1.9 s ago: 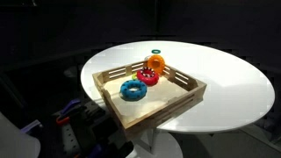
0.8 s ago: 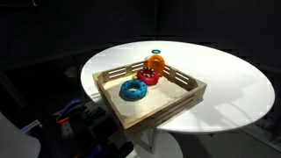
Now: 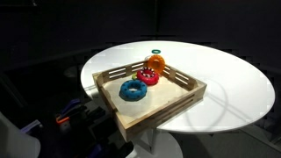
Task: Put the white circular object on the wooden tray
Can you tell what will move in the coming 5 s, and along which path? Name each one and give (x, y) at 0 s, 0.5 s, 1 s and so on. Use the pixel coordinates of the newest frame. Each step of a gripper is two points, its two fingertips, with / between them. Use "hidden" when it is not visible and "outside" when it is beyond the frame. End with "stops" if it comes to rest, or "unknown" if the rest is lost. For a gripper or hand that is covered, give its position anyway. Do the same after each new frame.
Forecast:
black robot gripper: outside outside outside outside outside (139, 13)/(157, 15) (136, 26)/(153, 28) (137, 37)/(153, 39) (137, 41)/(152, 44) (139, 46)/(154, 49) (141, 49)/(154, 52)

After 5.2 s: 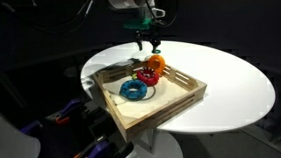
clear plastic ring: (151, 59) (151, 59) (151, 59) (150, 59) (154, 57) (157, 48) (156, 40) (154, 37) (151, 38) (149, 65) (152, 79)
black robot gripper: (141, 50)/(154, 53) (140, 52)/(153, 55) (140, 55)/(152, 58) (144, 58)/(148, 59) (148, 56)/(150, 56) (151, 48)/(154, 49) (150, 38)/(153, 39) (148, 35)/(151, 37) (144, 37)/(148, 38) (137, 49)/(146, 54) (132, 47)/(147, 54)

